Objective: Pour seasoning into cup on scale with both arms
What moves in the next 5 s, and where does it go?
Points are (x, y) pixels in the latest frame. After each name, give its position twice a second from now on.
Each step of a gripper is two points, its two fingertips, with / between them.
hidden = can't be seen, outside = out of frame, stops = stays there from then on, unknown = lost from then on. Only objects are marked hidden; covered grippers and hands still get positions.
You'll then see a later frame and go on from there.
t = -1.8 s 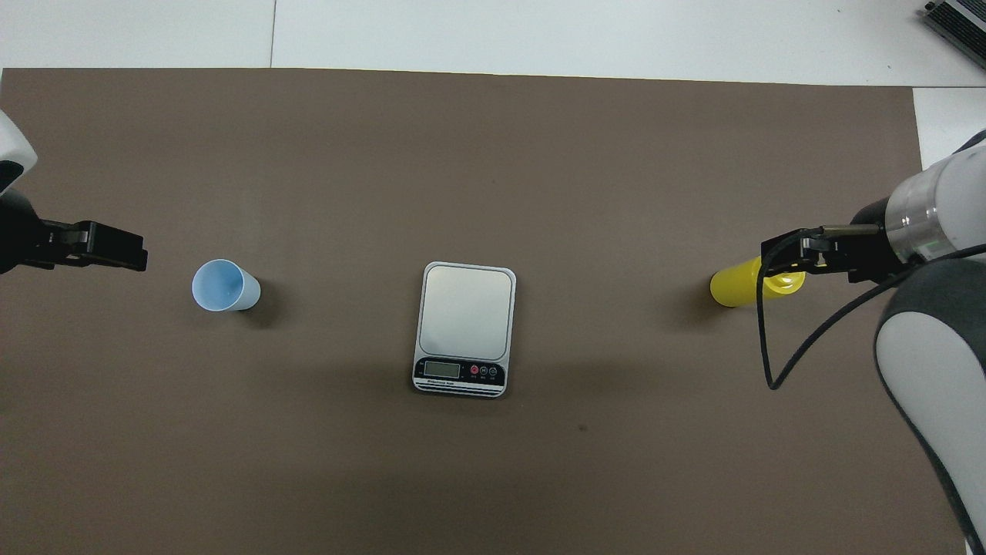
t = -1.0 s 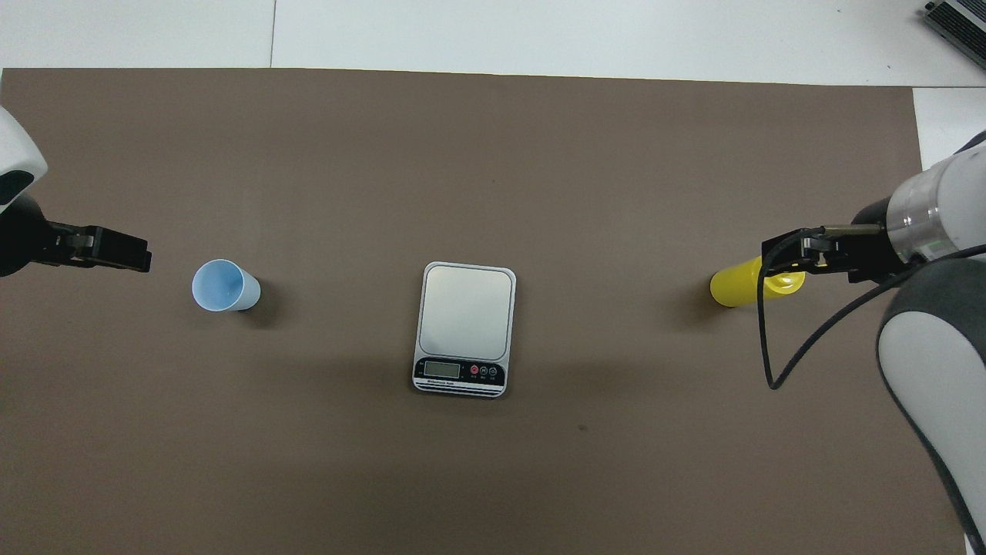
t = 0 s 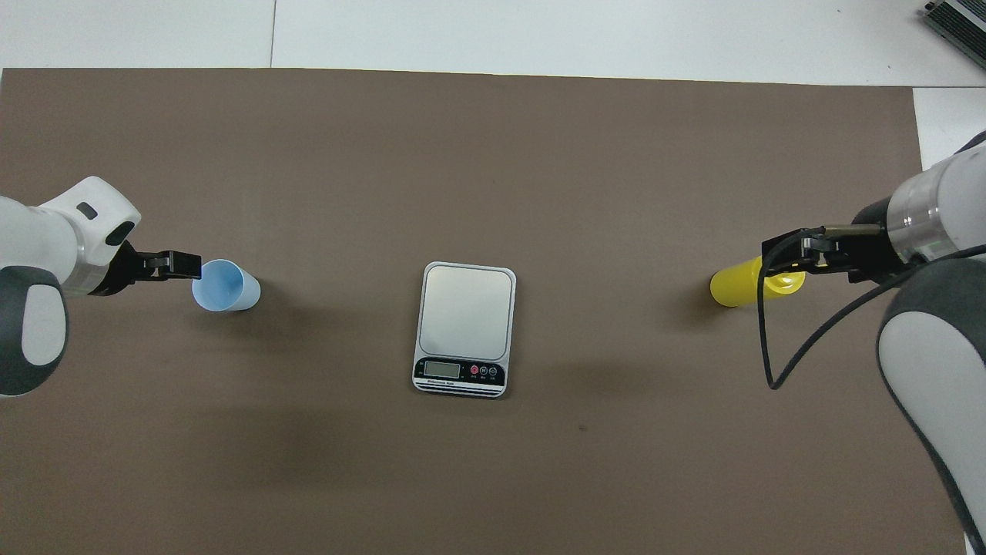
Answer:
light blue cup: (225, 287) (225, 287) (225, 287) (237, 270) (288, 248) (412, 277) (459, 293) (476, 308) (479, 304) stops
robot's left gripper: (206, 276)/(146, 283) (225, 282)/(175, 292) (205, 283)/(201, 283) (190, 260)/(188, 260) (265, 252)/(263, 253) (402, 285)/(400, 285) (448, 299)/(446, 299) (454, 309)/(452, 309) (456, 302)/(454, 302) (454, 299)/(450, 300) (433, 267)/(381, 274)
robot's right gripper: (848, 272)/(767, 267) (852, 272)/(772, 266) (868, 271)/(788, 263) (868, 271)/(788, 263) (868, 271)/(788, 263) (869, 271)/(788, 263) (871, 272)/(791, 263) (885, 273)/(805, 262) (881, 273)/(801, 263) (879, 273)/(799, 265) (903, 267)/(829, 276)

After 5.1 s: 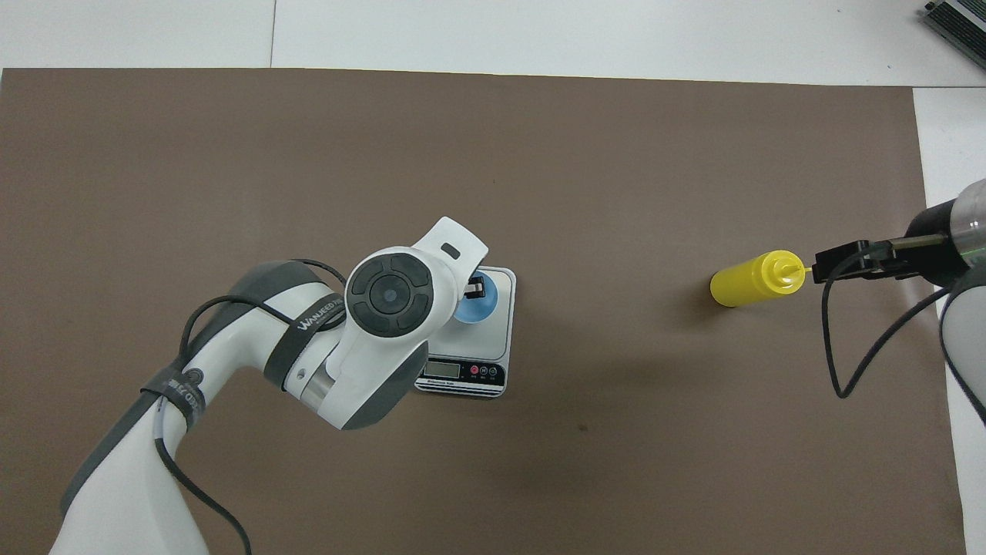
yellow squeeze bottle: (756, 279) (756, 279) (756, 279) (756, 279) (756, 279) (751, 276) (736, 267) (670, 231) (616, 226) (594, 228) (583, 227)
robot's left gripper: (407, 252)/(342, 261) (274, 224)/(200, 231) (163, 232)/(78, 229) (133, 236)/(45, 232) (130, 239)/(42, 235) (129, 240)/(42, 235) (129, 240)/(42, 235) (129, 240)/(42, 236) (132, 241)/(45, 235) (133, 242)/(46, 237) (116, 241)/(28, 237)
robot's right gripper: (907, 268)/(838, 280) (911, 274)/(862, 300) (877, 281)/(846, 320) (825, 286)/(803, 329) (773, 274)/(752, 318) (745, 262)/(723, 303) (707, 239)/(691, 269) (663, 220)/(649, 251) (628, 219)/(616, 252) (608, 222)/(598, 257) (600, 207)/(600, 244)

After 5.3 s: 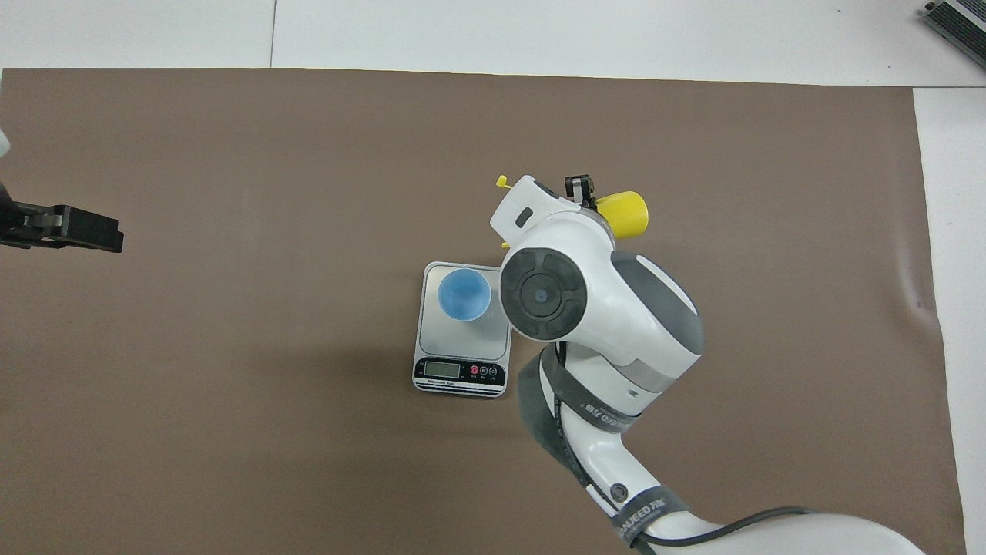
yellow squeeze bottle: (582, 224) (558, 211) (538, 211) (530, 225) (525, 234) (553, 217) (599, 205) (620, 222) (634, 227) (672, 236) (714, 247)
robot's right gripper: (583, 201)/(589, 238) (541, 189)/(558, 222) (528, 181)/(551, 207) (512, 218)/(535, 238) (512, 216)/(535, 236) (570, 178)/(582, 207) (616, 190)/(612, 225) (651, 215)/(633, 250) (664, 223)/(644, 255) (686, 226)/(668, 255) (711, 240)/(696, 268)

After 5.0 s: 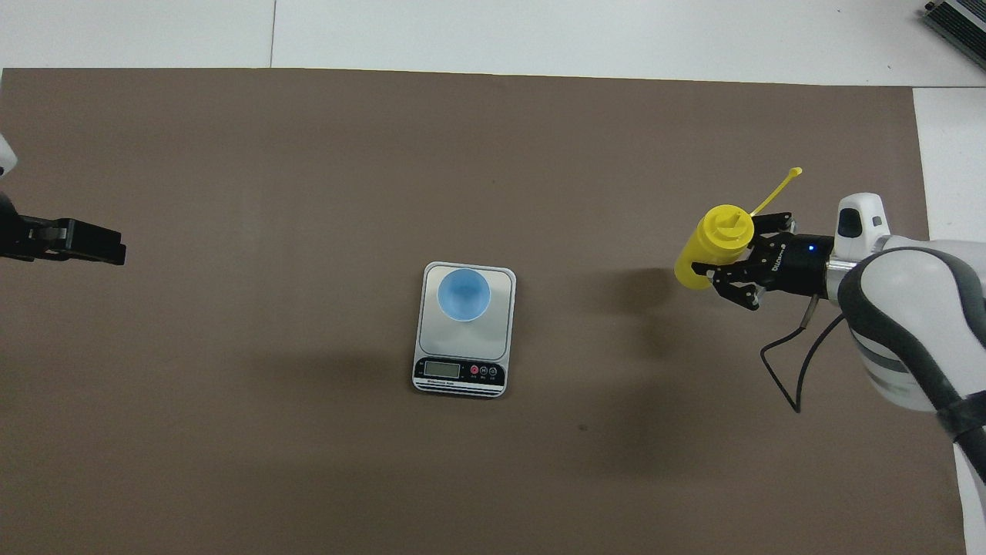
yellow squeeze bottle: (713, 247) (725, 267) (726, 276) stops
robot's right gripper: (710, 240)/(696, 268) (719, 259)/(706, 286) (732, 253)/(711, 298) (740, 250)/(717, 298) (785, 261)/(766, 313) (852, 245)/(831, 303) (835, 253)/(803, 307) (791, 241)/(733, 286) (813, 215)/(736, 234) (865, 236)/(783, 234) (864, 259)/(782, 251)

